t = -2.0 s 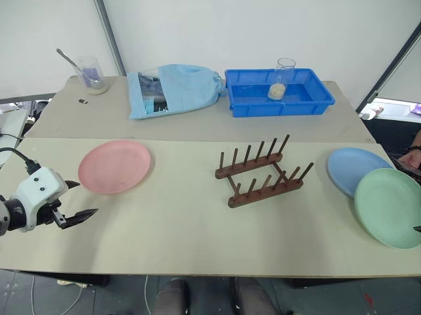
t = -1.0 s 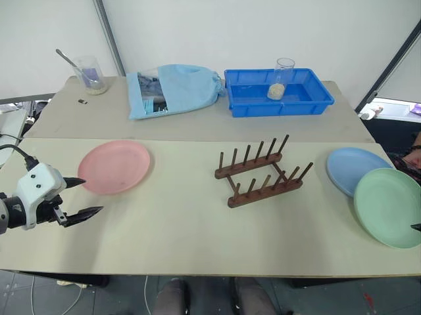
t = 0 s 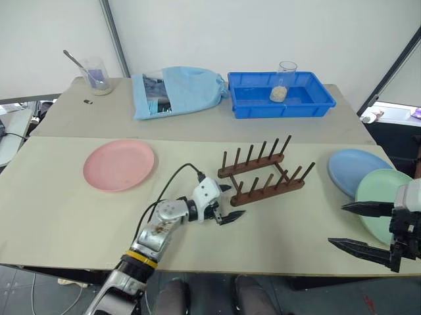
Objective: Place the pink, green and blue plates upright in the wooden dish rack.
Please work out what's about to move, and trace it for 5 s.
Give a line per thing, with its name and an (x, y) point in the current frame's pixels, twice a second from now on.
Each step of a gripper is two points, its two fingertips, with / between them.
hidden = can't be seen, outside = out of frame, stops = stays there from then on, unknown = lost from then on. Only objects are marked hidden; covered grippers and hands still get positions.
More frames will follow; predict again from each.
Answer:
wooden dish rack: (262, 176) (266, 176) (284, 189) (287, 187) (288, 186) (290, 184) (289, 174) (287, 167) stops
pink plate: (120, 165) (120, 165) (120, 165) (120, 165) (120, 165) (120, 165) (120, 165) (120, 165) (120, 165) (124, 164) (134, 162)
left gripper: (232, 187)/(246, 211) (242, 196)/(249, 204) (251, 199)/(253, 211) (252, 190)/(255, 211) (247, 188)/(250, 210) (253, 194)/(257, 207) (254, 186)/(257, 194) (251, 179)/(257, 188) (203, 165)/(220, 174) (133, 154)/(155, 160) (122, 162)/(135, 169)
right gripper: (328, 239)/(341, 207) (321, 244)/(335, 211) (322, 266)/(340, 233) (320, 269)/(339, 236) (319, 255)/(336, 229) (315, 227)/(327, 213) (313, 202)/(323, 195) (310, 193)/(321, 185) (294, 198)/(307, 179) (264, 199)/(273, 168) (245, 188)/(253, 156)

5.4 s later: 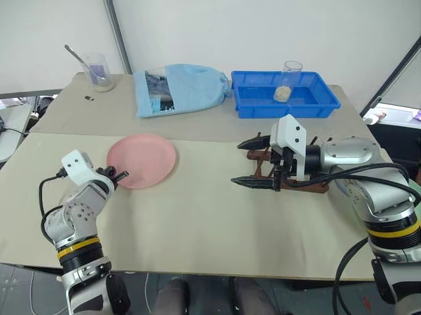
pink plate: (141, 161) (176, 116) (194, 98) (208, 83) (285, 78) (342, 121) (344, 132) (335, 142) (337, 147) stops
green plate: (395, 210) (395, 210) (395, 210) (395, 210) (395, 210) (395, 210) (395, 210) (395, 210) (395, 210) (395, 210) (397, 161)
left gripper: (113, 169)/(118, 176) (144, 125)/(148, 133) (148, 124)/(158, 133) (143, 137)/(161, 148) (204, 146)/(217, 177) (234, 153)/(239, 190) (238, 154)/(241, 191) (239, 154)/(241, 192) (236, 168)/(238, 205) (232, 181)/(232, 220) (231, 183)/(230, 222)
right gripper: (230, 180)/(237, 146) (191, 166)/(195, 134) (191, 138)/(196, 121) (199, 112)/(208, 103) (281, 83)/(289, 81) (347, 111)/(354, 110) (352, 115)/(359, 114) (348, 108)/(359, 108) (362, 158)/(373, 159) (354, 214)/(371, 219) (355, 181)/(373, 185)

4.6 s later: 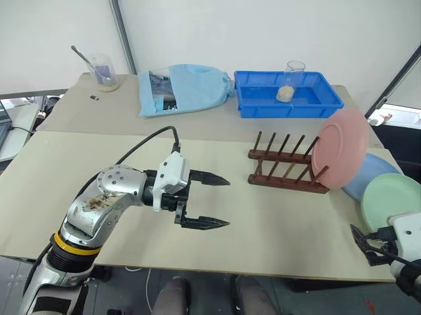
green plate: (395, 210) (398, 149) (401, 88) (374, 31) (348, 71) (322, 111) (310, 129) (309, 139) (307, 145) (303, 144) (303, 144)
left gripper: (231, 184)/(230, 223) (231, 182)/(230, 221) (231, 181)/(230, 220) (226, 177)/(226, 215) (226, 178)/(226, 216) (227, 178)/(226, 217) (227, 177)/(227, 215) (229, 175)/(229, 214) (233, 177)/(233, 216) (241, 180)/(238, 220) (250, 188)/(245, 230)
right gripper: (351, 224)/(370, 230) (356, 171)/(374, 174) (362, 117)/(379, 117) (343, 62)/(361, 60) (332, 88)/(345, 87) (321, 115)/(329, 114) (315, 123)/(321, 123) (322, 114)/(337, 109) (342, 129)/(369, 118) (353, 202)/(378, 192) (349, 200)/(361, 189)

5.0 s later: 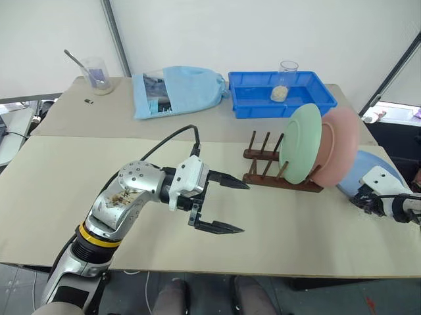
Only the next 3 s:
blue plate: (368, 178) (378, 171) (354, 131) (297, 112) (272, 115) (274, 127) (274, 138)
left gripper: (250, 188)/(245, 230) (242, 188)/(237, 229) (226, 179)/(225, 217) (215, 175)/(216, 212) (211, 174)/(213, 210) stops
right gripper: (349, 200)/(361, 189) (359, 196)/(366, 184) (338, 151)/(345, 144) (292, 121)/(298, 119) (269, 120)/(275, 120) (270, 126)/(279, 124) (269, 122)/(292, 115)

